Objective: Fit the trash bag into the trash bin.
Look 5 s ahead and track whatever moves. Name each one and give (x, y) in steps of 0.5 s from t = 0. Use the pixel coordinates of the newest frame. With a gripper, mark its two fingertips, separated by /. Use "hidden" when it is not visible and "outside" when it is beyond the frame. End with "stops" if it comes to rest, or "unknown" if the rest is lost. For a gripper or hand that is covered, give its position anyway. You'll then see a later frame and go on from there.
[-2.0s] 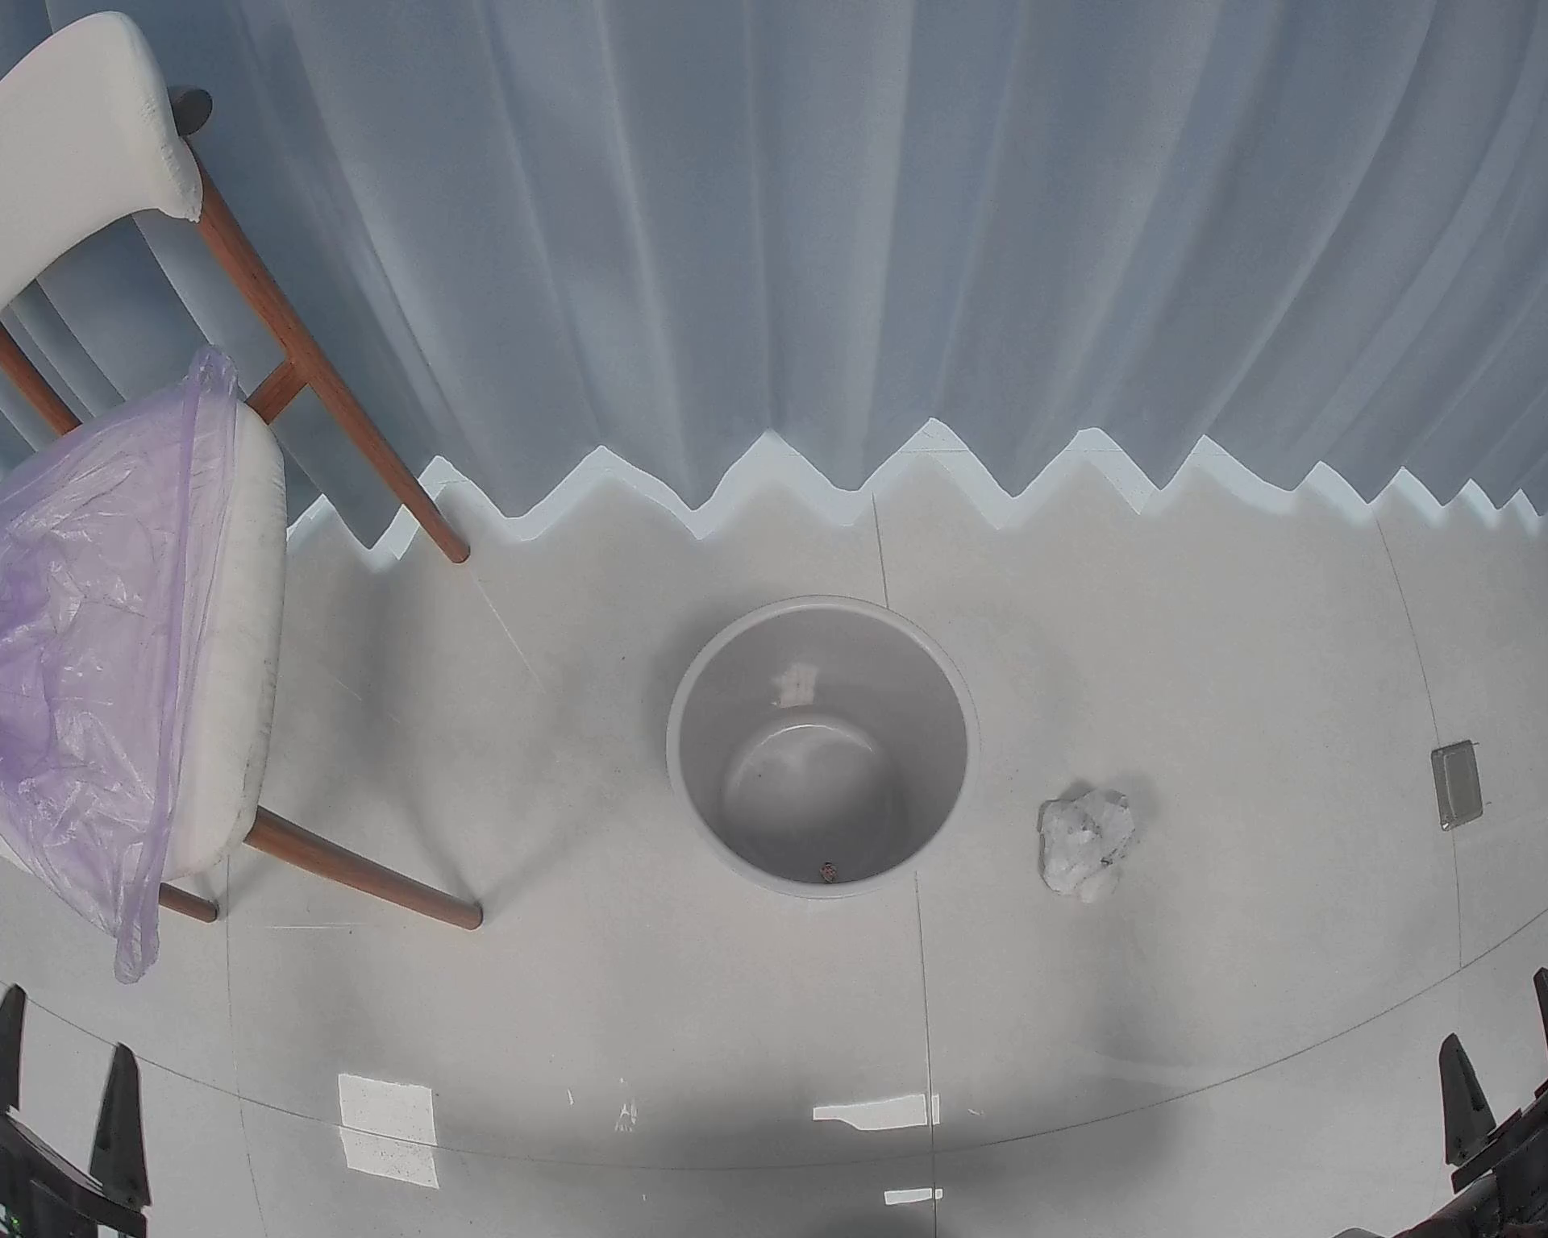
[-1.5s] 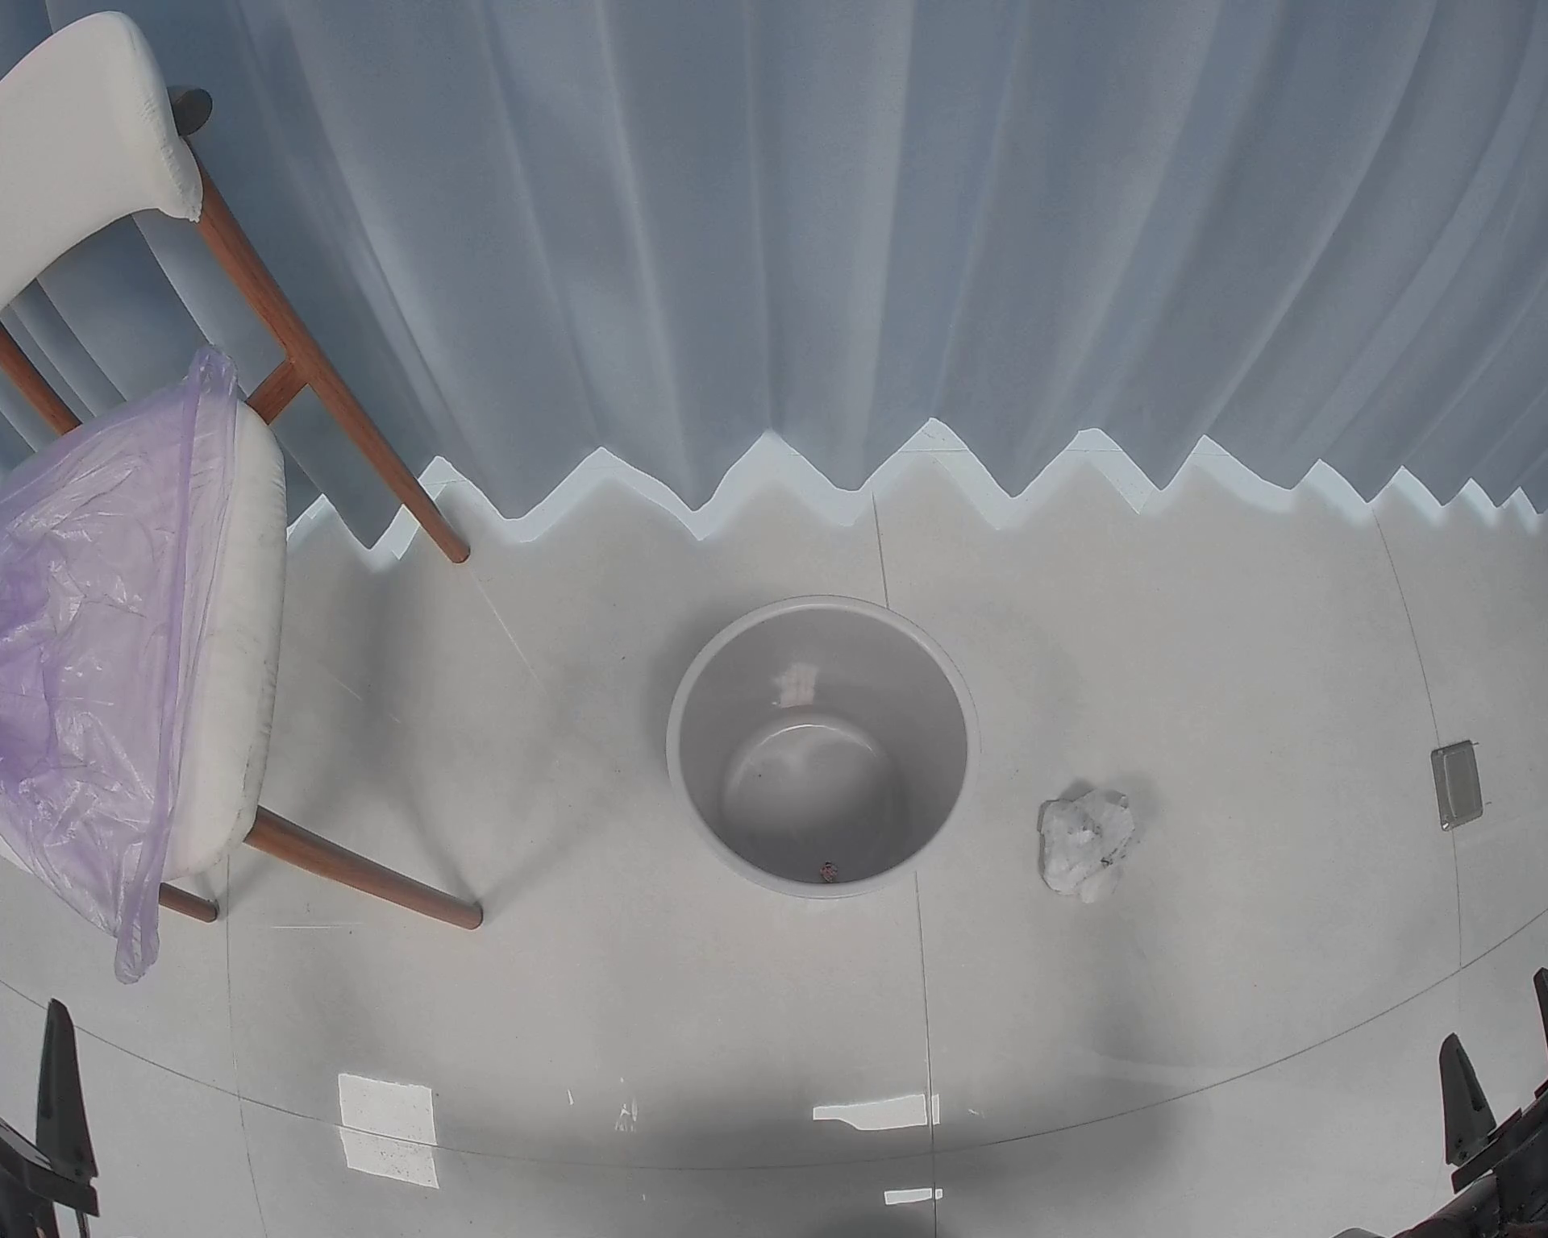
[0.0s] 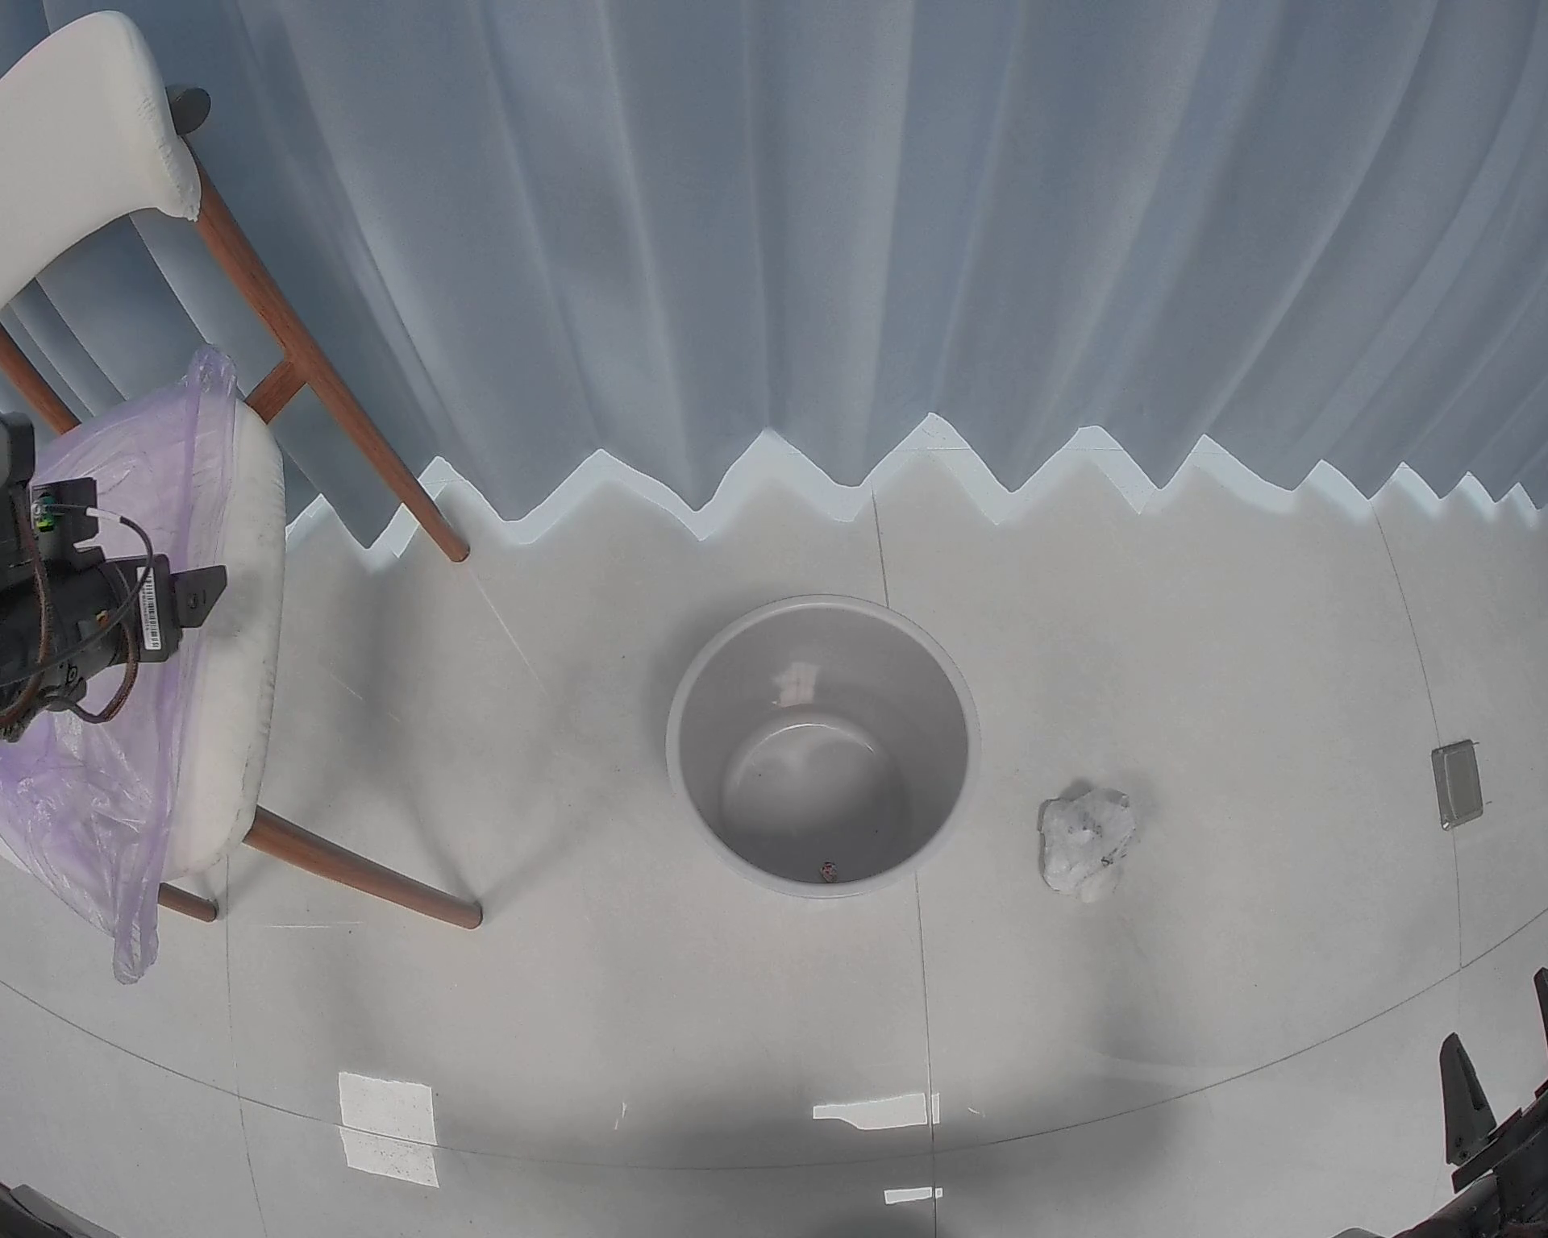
purple trash bag: (97, 658) (97, 658) (92, 663) (223, 658) (353, 653) (484, 648) (700, 674) (835, 696) (883, 682) (924, 733) (828, 737)
robot's left gripper: (107, 584)/(220, 577) (119, 585)/(231, 578) (162, 618)/(168, 618) (200, 553)/(205, 551) (321, 460)/(326, 458) (676, 435)/(683, 432) (980, 423)/(989, 419) (905, 423)/(913, 419) (1050, 396)/(1060, 391) (1038, 468)/(1048, 464) (692, 589)/(700, 590)

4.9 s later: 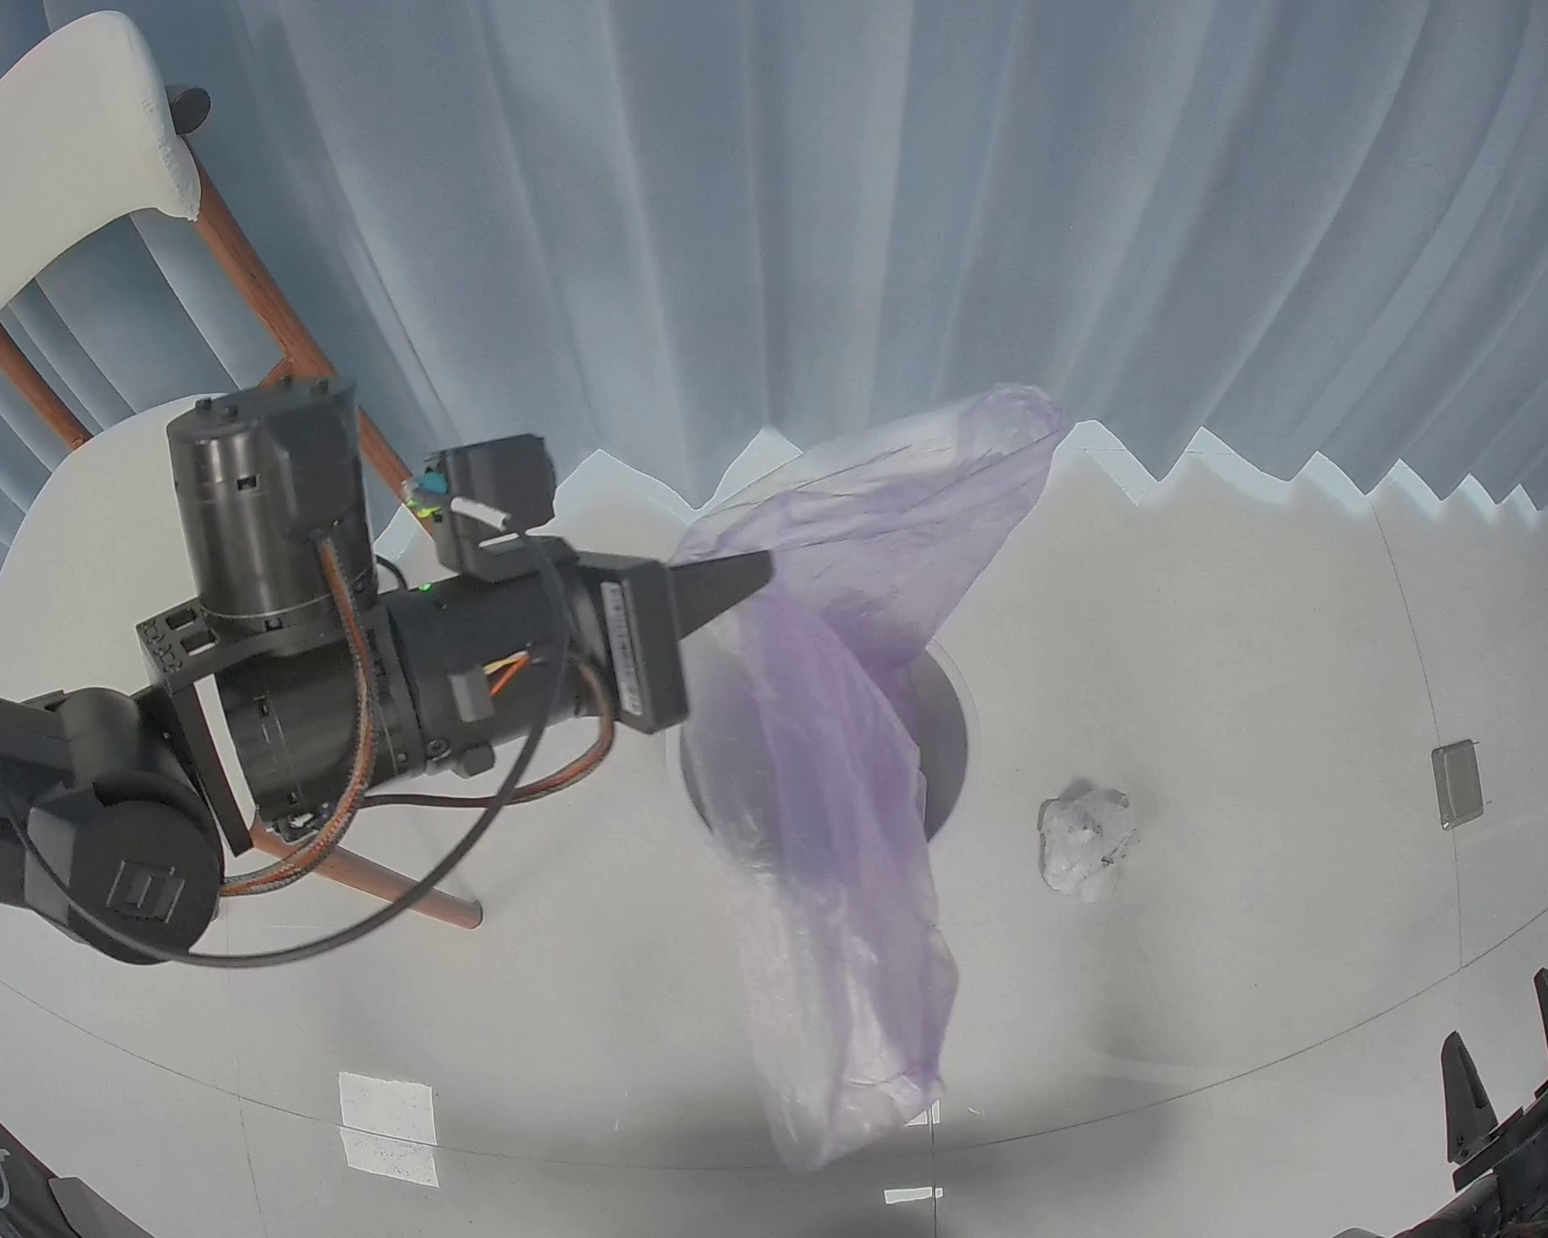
purple trash bag: (851, 737) (733, 737) (711, 788) (682, 851) (726, 902) (743, 919) (747, 902) (752, 896) (756, 891) (760, 885) (772, 890)
gray trash bin: (822, 747) (822, 747) (824, 810) (827, 907) stops
robot's left gripper: (750, 567)/(758, 568) (633, 603)/(641, 604) (624, 631)/(631, 632) (634, 695)/(642, 696) (714, 872)/(722, 878) (695, 937)/(702, 944) (733, 906)/(740, 912) (774, 903)/(781, 909) (788, 911)/(795, 917) (783, 906)/(790, 912) (769, 887)/(777, 892)
robot's right gripper: (1454, 1039)/(1538, 982) (1454, 1039)/(1538, 982) (1454, 1039)/(1538, 983) (1454, 1039)/(1538, 983) (1469, 1026)/outside (1429, 954)/(1484, 894) (1138, 833)/(1224, 792) (890, 734)/(1027, 716) (787, 699)/(930, 686) (790, 695)/(837, 691) (926, 715)/(934, 715)

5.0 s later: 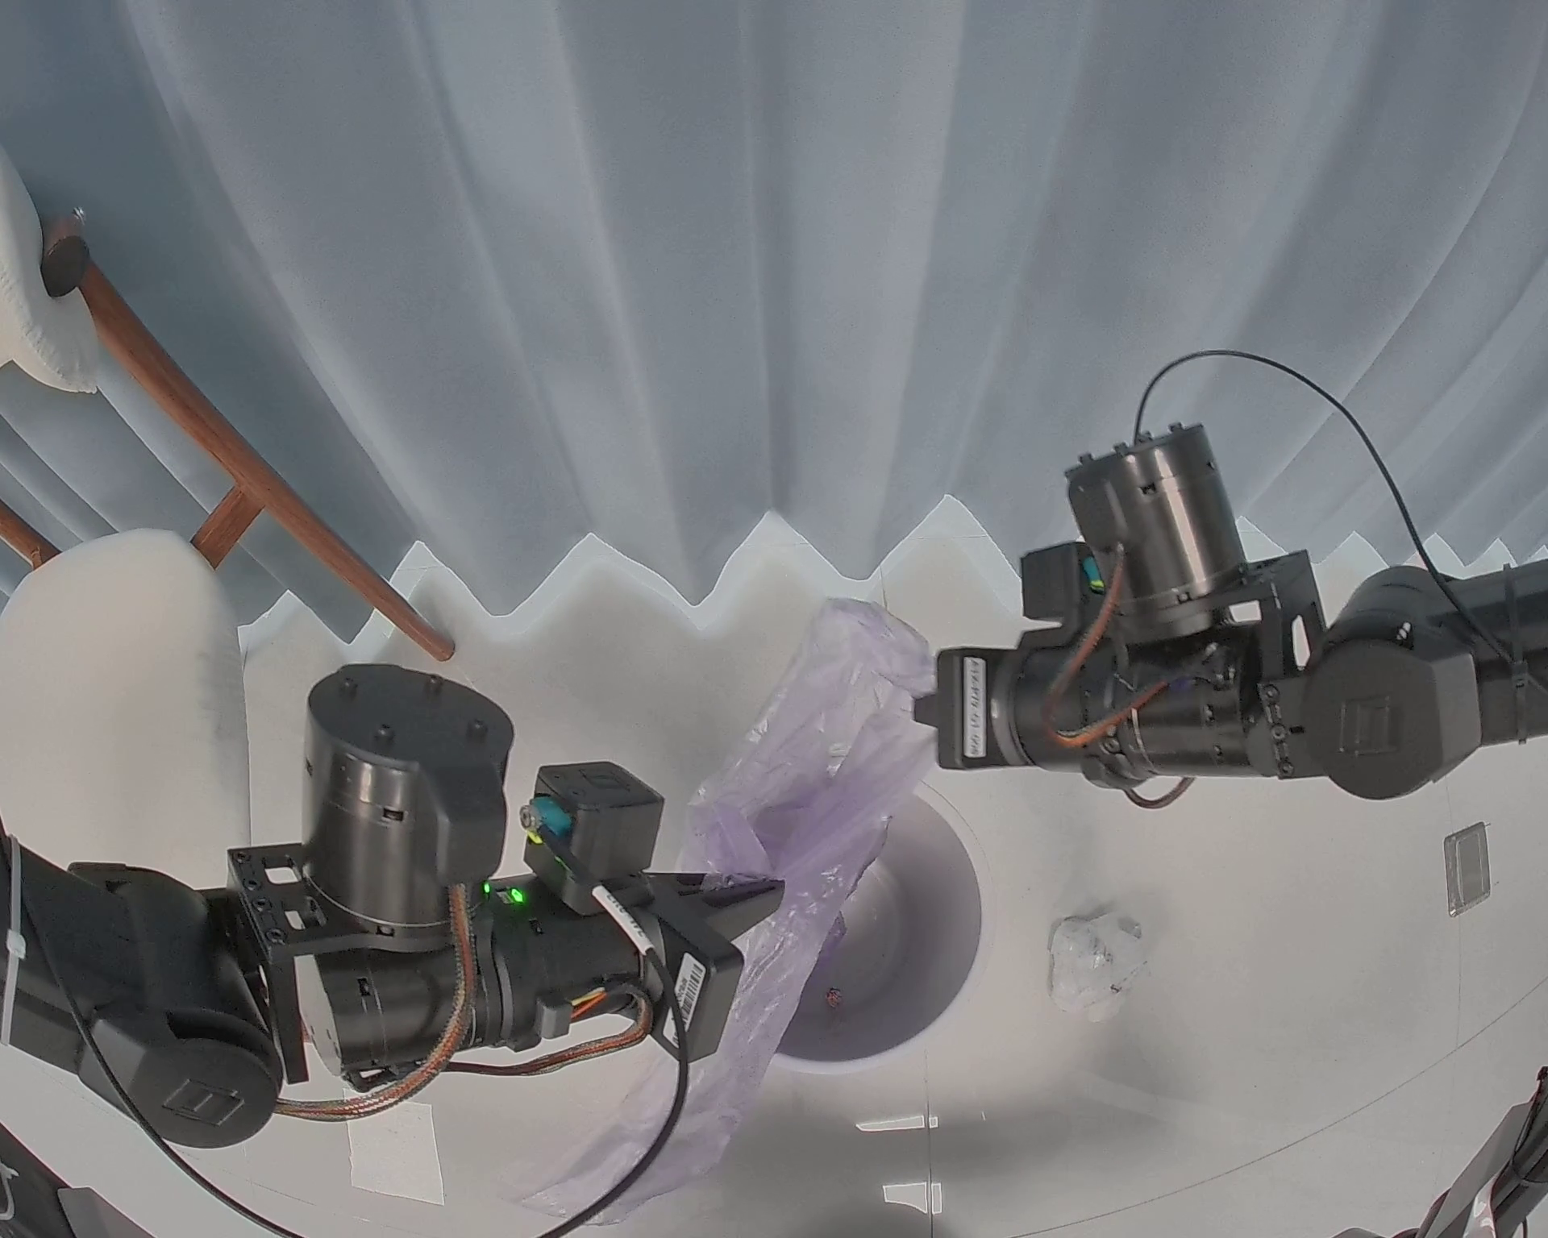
purple trash bag: (772, 890) (863, 919) (898, 919) (878, 900) (859, 825) (853, 805) (850, 803) (847, 800) (845, 806) (842, 808) (830, 835)
robot's left gripper: (769, 887)/(777, 892) (874, 876)/(881, 881) (877, 873)/(884, 877) (779, 812)/(786, 815) (710, 700)/(716, 701) (637, 719)/(642, 720) (623, 774)/(628, 775) (636, 769)/(642, 771) (647, 769)/(652, 770) (639, 772)/(644, 773) (589, 820)/(595, 822)
robot's right gripper: (926, 715)/(934, 715) (1076, 731)/(1083, 731) (1062, 705)/(1068, 705) (1027, 694)/(1033, 694) (989, 641)/(995, 641) (964, 639)/(970, 638) (948, 646)/(1011, 646) (1002, 676)/(1094, 688) (921, 707)/(1031, 699) (922, 838)/(1033, 807) (1037, 930)/(1044, 928)

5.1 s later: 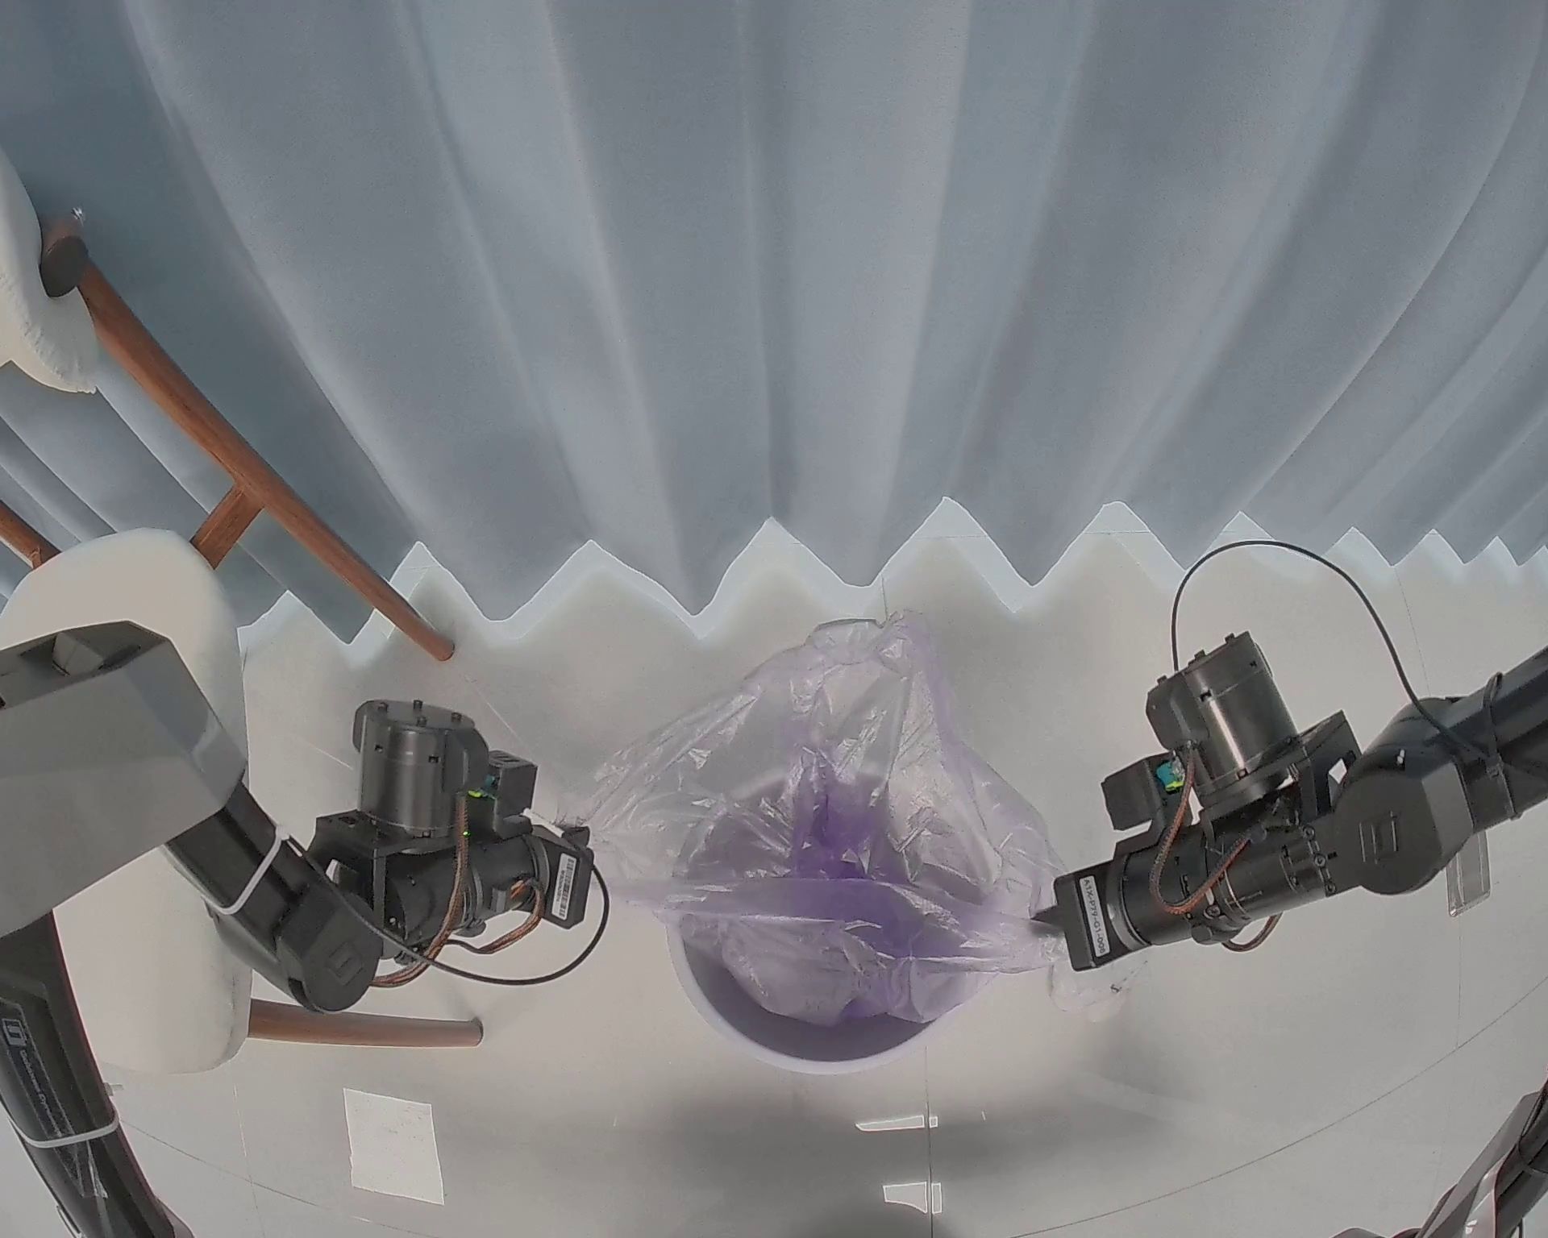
purple trash bag: (827, 841) (822, 854) (825, 857) (827, 860) (830, 863) (830, 898) (827, 930) (822, 938) (817, 930) (812, 922) (810, 919)
robot's left gripper: (577, 835)/(582, 837) (552, 840)/(557, 842) (576, 797)/(581, 798) (580, 839)/(585, 840) (581, 905)/(586, 906) (602, 972)/(607, 974) (556, 1000)/(560, 1004) (567, 1018)/(571, 1022) (551, 939)/(619, 1000) (536, 889)/(633, 966) (545, 893)/(644, 967)
robot's right gripper: (1041, 932)/(1048, 930) (1109, 868)/(1115, 867) (1076, 759)/(1081, 759) (1074, 808)/(1079, 808) (1087, 880)/(1093, 881) (1099, 953)/(1105, 953) (1086, 1022)/(1092, 1020) (1096, 1035)/(1102, 1032) (1043, 966)/(1108, 948) (1027, 882)/(1125, 840) (921, 869)/(1028, 815)

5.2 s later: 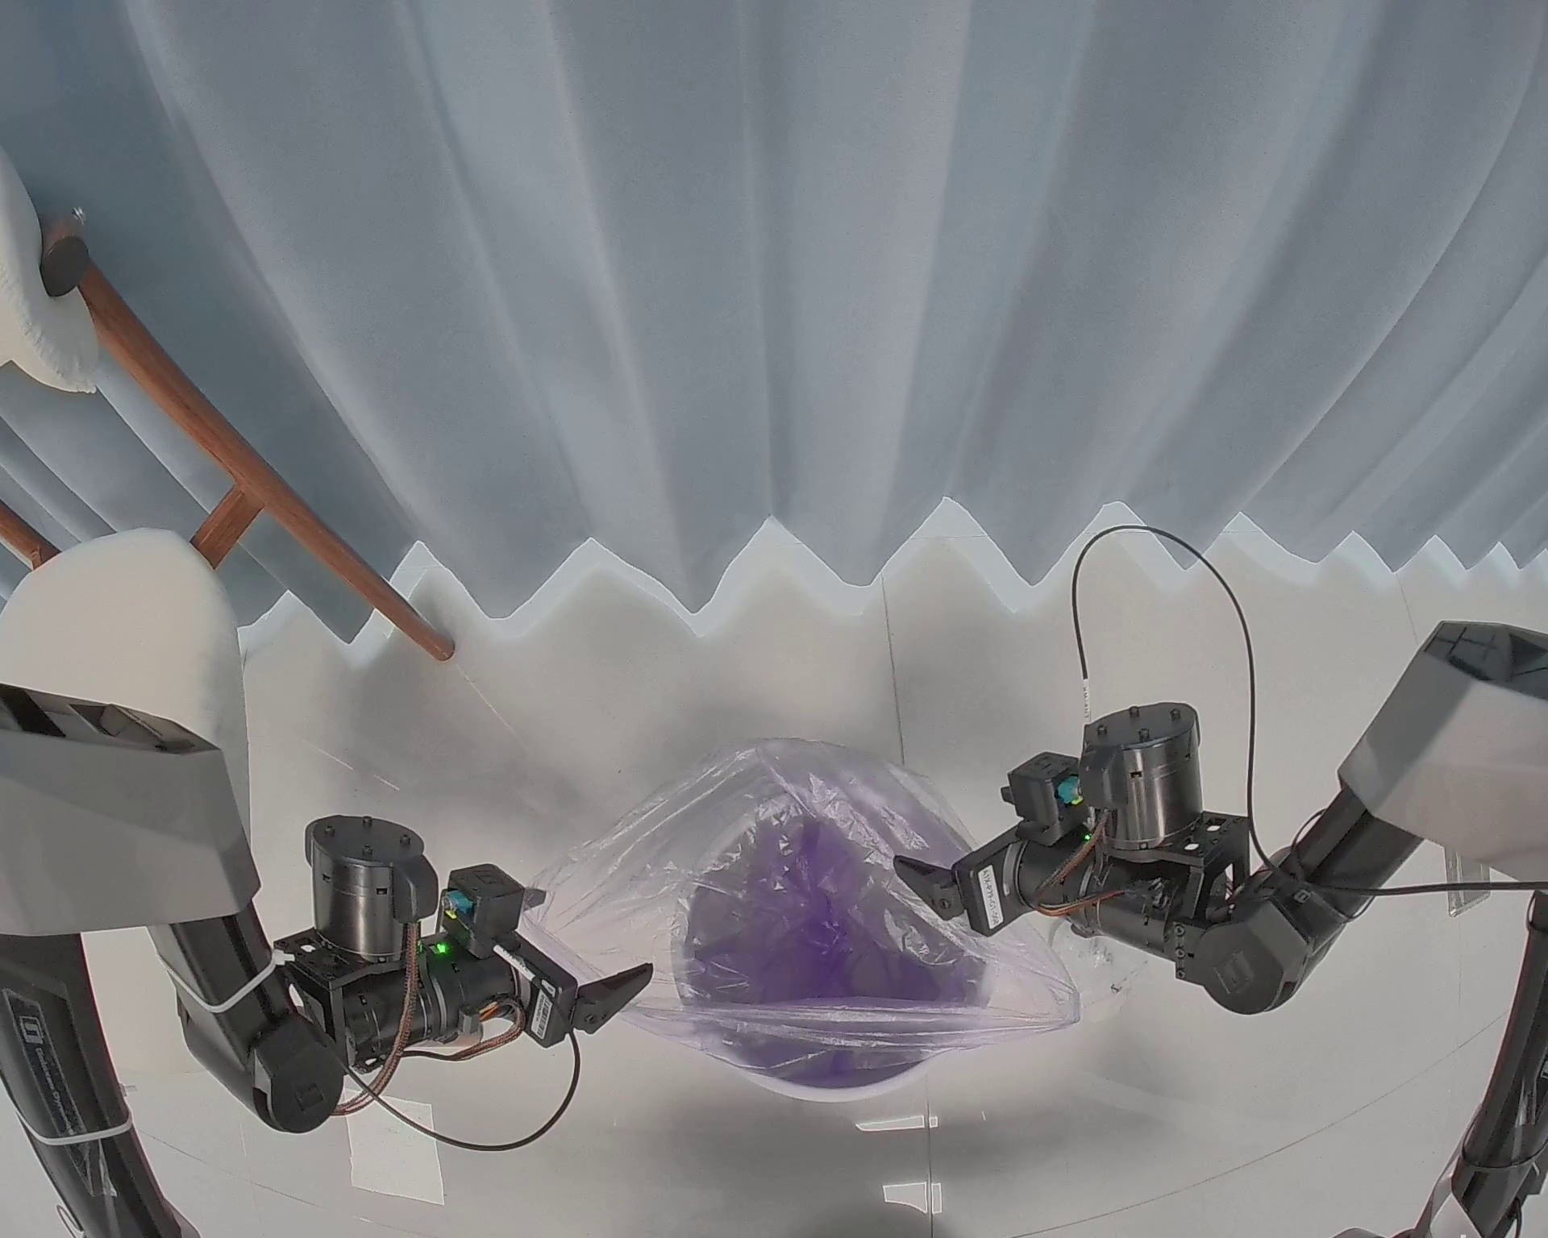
purple trash bag: (810, 919) (810, 919) (830, 902) (834, 907) (838, 912) stops
robot's left gripper: (544, 899)/(644, 971) (540, 903)/(641, 974) (557, 852)/(662, 912) (581, 806)/(685, 849) (555, 807)/(656, 838) (554, 822)/(656, 849) (549, 856)/(653, 889) (506, 842)/(616, 857) (557, 905)/(674, 929) (700, 882)/(804, 950) (748, 930)/(832, 1021)
robot's right gripper: (905, 865)/(1009, 802) (904, 887)/(986, 830) (999, 793)/(1005, 790) (997, 746)/(1003, 743) (980, 783)/(986, 780) (986, 802)/(992, 799) (992, 818)/(1013, 807) (1000, 768)/(1100, 746) (1029, 803)/(1138, 778) (983, 887)/(1087, 847) (961, 971)/(1052, 898)

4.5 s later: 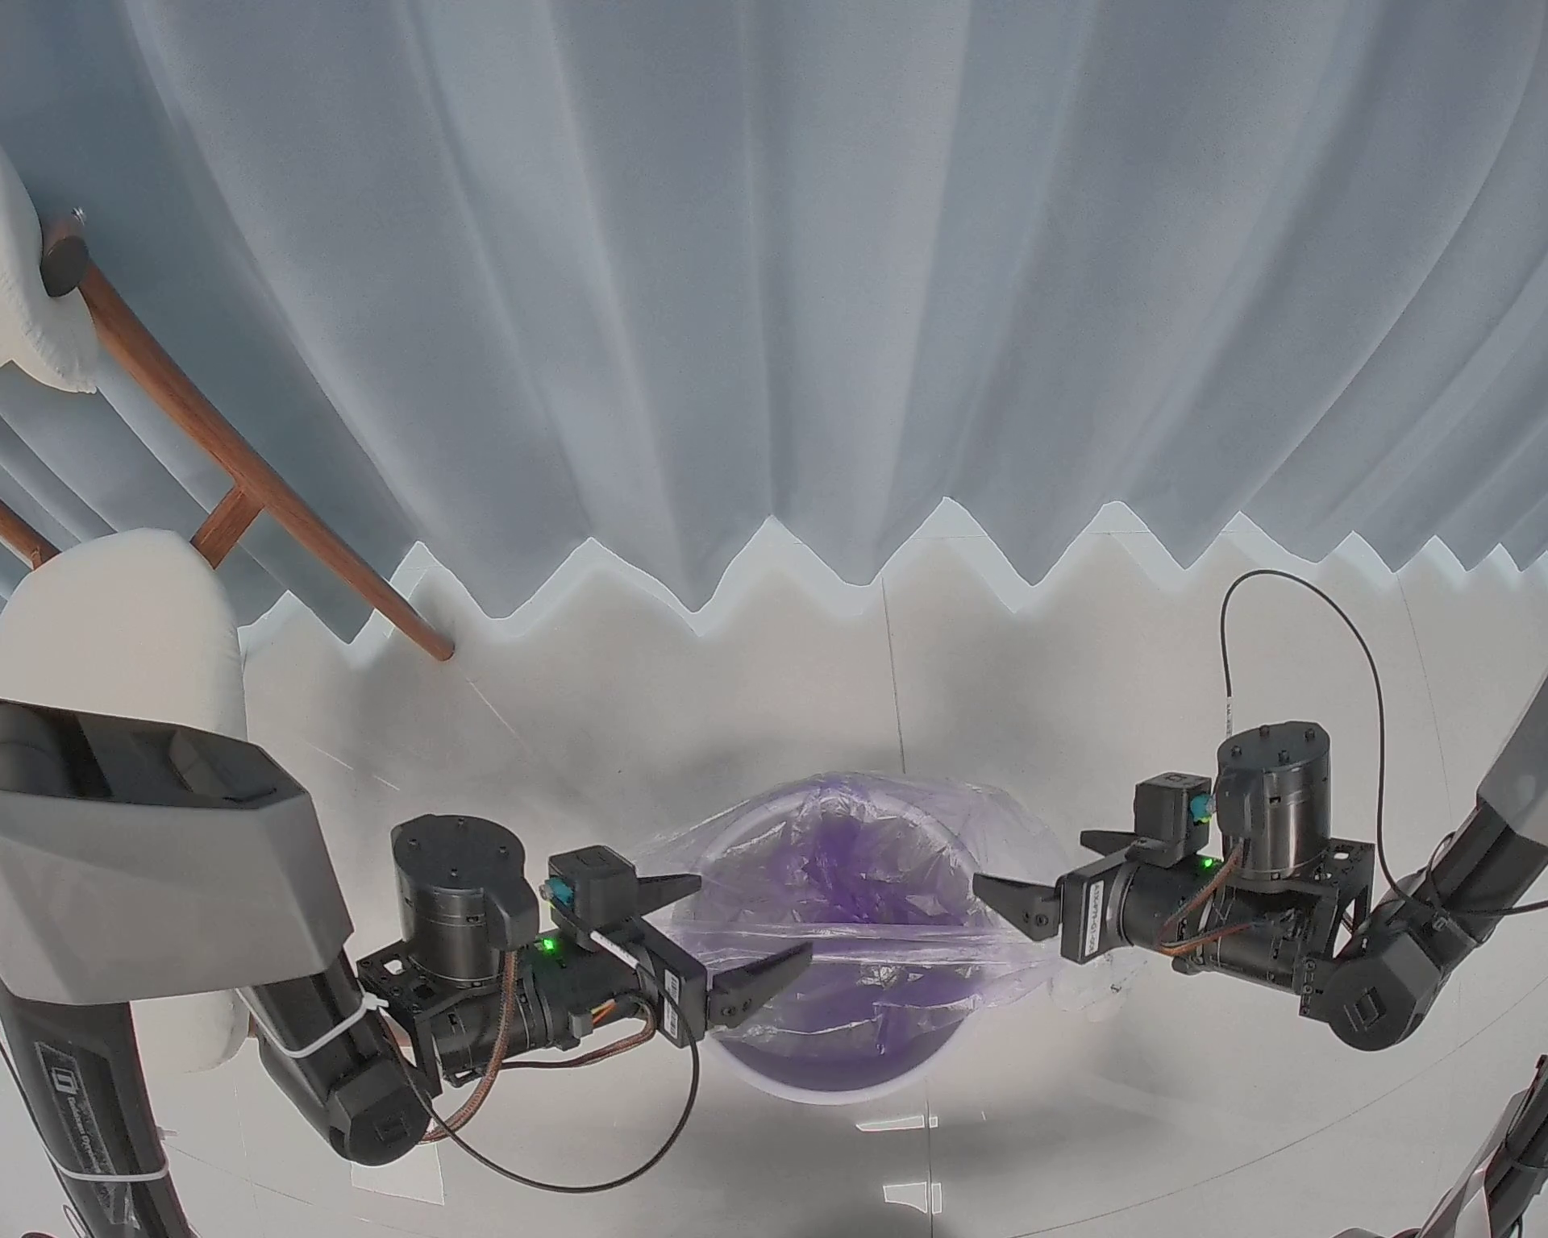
purple trash bag: (837, 919) (837, 919) (837, 919) (837, 921) (837, 925) (833, 889) (826, 827) stops
gray trash bin: (835, 943) (835, 943) (835, 943) (835, 943) (835, 943) (833, 902) (830, 833) (830, 820) stops
robot's left gripper: (700, 882)/(804, 950) (748, 930)/(832, 1021) (772, 921)/(853, 1006) (812, 948)/(816, 953) (771, 1069)/(775, 1075) (757, 1119)/(761, 1124) (739, 1123)/(744, 1127) (715, 1048)/(720, 1050) (640, 964)/(643, 964) (633, 970)/(636, 970) (583, 972)/(586, 972)
robot's right gripper: (983, 887)/(1087, 847) (961, 971)/(1052, 898) (945, 989)/(1031, 911) (996, 942)/(1004, 936) (1029, 1017)/(1034, 1012) (1009, 1048)/(1014, 1043) (983, 1012)/(988, 1008) (965, 1008)/(970, 1003) (940, 1038)/(948, 1031) (910, 1009)/(1000, 938) (1002, 851)/(1101, 814)

